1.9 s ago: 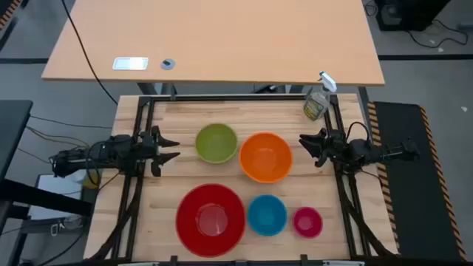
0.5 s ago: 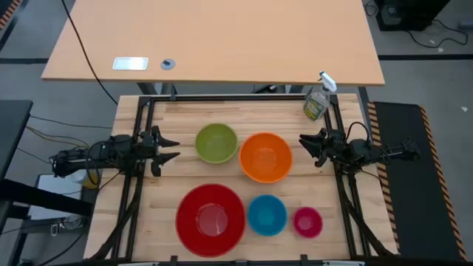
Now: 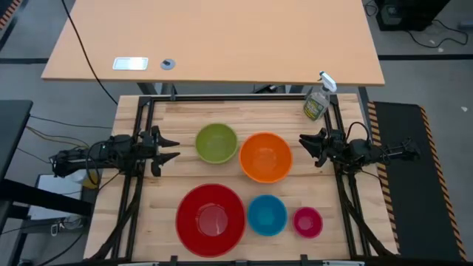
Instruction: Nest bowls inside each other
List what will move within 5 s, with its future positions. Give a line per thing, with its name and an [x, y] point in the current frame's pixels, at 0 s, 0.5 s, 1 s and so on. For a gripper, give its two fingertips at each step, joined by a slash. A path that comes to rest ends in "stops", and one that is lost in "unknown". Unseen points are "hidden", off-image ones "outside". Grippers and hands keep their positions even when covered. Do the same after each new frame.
robot's left gripper: [179, 144]/[180, 153] [178, 142]/[179, 151] [175, 137]/[175, 146] [175, 137]/[174, 145] [175, 147]/[172, 155] [171, 148]/[166, 157] [178, 149]/[174, 158] [174, 150]/[171, 160] [174, 151]/[171, 161] [174, 151]/[171, 161] [180, 152]/[177, 162]
robot's right gripper: [300, 139]/[300, 135] [300, 139]/[300, 135] [304, 134]/[304, 130] [308, 131]/[306, 125] [258, 131]/[260, 124] [235, 144]/[236, 137] [251, 141]/[254, 138] [283, 153]/[296, 148] [287, 153]/[298, 150] [290, 154]/[295, 152] [289, 154]/[290, 153]

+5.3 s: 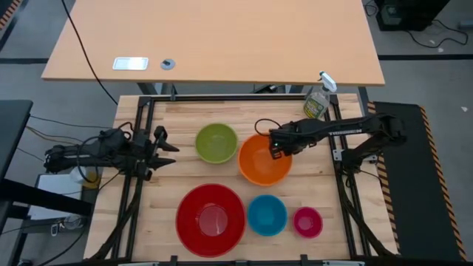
orange bowl: [265, 159] [263, 154] [262, 155] [262, 155] [262, 155] [255, 159] [239, 180] [222, 201] [210, 218] [214, 219] [215, 216]
robot's left gripper: [179, 151]/[175, 161] [179, 151]/[175, 161] [179, 151]/[175, 161] [179, 151]/[175, 161] [179, 151]/[175, 161] [179, 151]/[175, 161] [168, 157]/[161, 167] [154, 151]/[148, 162] stops
robot's right gripper: [286, 150]/[287, 150] [284, 146]/[286, 145] [283, 148]/[287, 146] [278, 150]/[288, 148] [279, 151]/[282, 150] [278, 144]/[278, 144] [263, 149]/[263, 149] [230, 183]/[231, 183] [230, 196]/[230, 195] [227, 196]/[229, 193] [233, 186]/[239, 180]

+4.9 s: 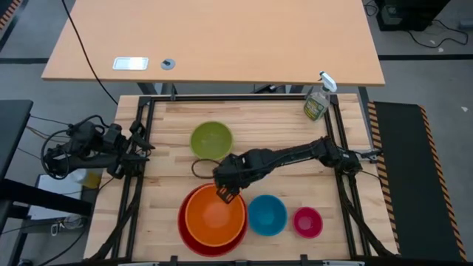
green bowl: [211, 141] [211, 141] [211, 141] [211, 141] [213, 144] [215, 147] [215, 171] [213, 211] [216, 218] stops
robot's right gripper: [231, 188]/[238, 182] [235, 170]/[241, 164] [236, 142]/[243, 137] [228, 140]/[238, 135] [230, 141]/[234, 139] [230, 136]/[230, 136] [236, 141]/[237, 141] [224, 189]/[224, 188] [224, 198]/[225, 197] [229, 193]/[237, 182] [235, 192]/[242, 182]

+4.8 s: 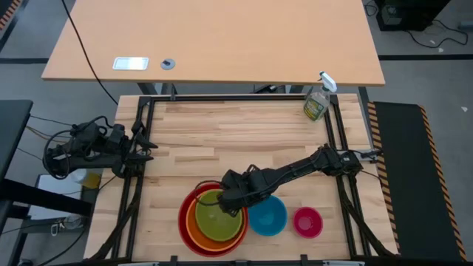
blue bowl: [267, 215] [267, 215] [267, 215] [267, 215] [267, 215] [267, 215] [267, 215] [266, 213] [271, 198] [258, 191] [240, 203]
robot's left gripper: [158, 148]/[154, 158] [158, 148]/[154, 158] [158, 148]/[154, 158] [158, 149]/[154, 159] [179, 153]/[177, 162] [196, 155]/[194, 164] [195, 157]/[193, 166] [189, 160]/[185, 170] [175, 157]/[170, 167] stops
robot's right gripper: [232, 195]/[240, 184] [244, 193]/[251, 184] [256, 205]/[262, 195] [262, 182]/[269, 174] [271, 200]/[277, 193] [274, 205]/[280, 196] [274, 204]/[280, 196] [276, 199]/[276, 198] [281, 186]/[281, 185] [269, 176]/[270, 175] [225, 193]/[225, 193]

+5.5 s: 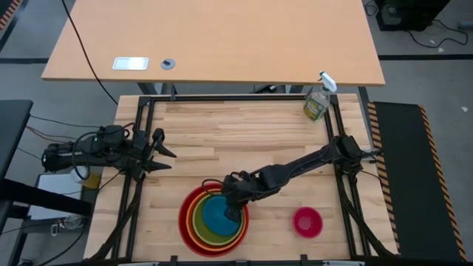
small pink bowl: [307, 222] [307, 222] [307, 222] [307, 222] [307, 222] [307, 222] [307, 222] [307, 222] [304, 222] [292, 220] [273, 212]
robot's right gripper: [226, 203]/[228, 198] [232, 197]/[236, 189] [225, 210]/[227, 201] [234, 211]/[236, 204] [248, 206]/[251, 200] [286, 212]/[291, 206] [307, 219]/[314, 211] [309, 216]/[316, 209] [306, 215]/[311, 211] [304, 216]/[304, 216] [285, 205]/[285, 205]

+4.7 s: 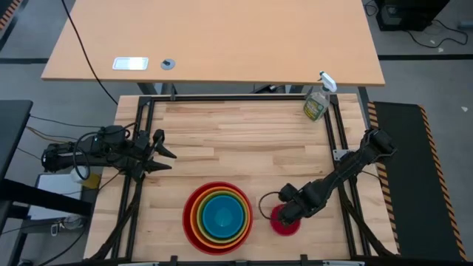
small pink bowl: [285, 219] [262, 209] [230, 210] [213, 208] [216, 212] [222, 212] [222, 210] [223, 213] stops
robot's left gripper: [176, 158]/[172, 167] [176, 157]/[171, 167] [176, 158]/[172, 167] [176, 158]/[172, 167] [176, 158]/[172, 167] [176, 158]/[172, 167] [176, 158]/[172, 167] [176, 158]/[172, 167] [176, 158]/[172, 168] [170, 151]/[166, 161] [169, 152]/[165, 161]
robot's right gripper: [295, 214]/[296, 213] [273, 198]/[274, 198] [238, 200]/[239, 200] [216, 194]/[216, 193] [220, 200]/[220, 199] [221, 205]/[223, 200] [224, 197]/[228, 188] [218, 205]/[221, 196] [218, 198]/[222, 189] [234, 186]/[238, 178] [234, 166]/[237, 160]

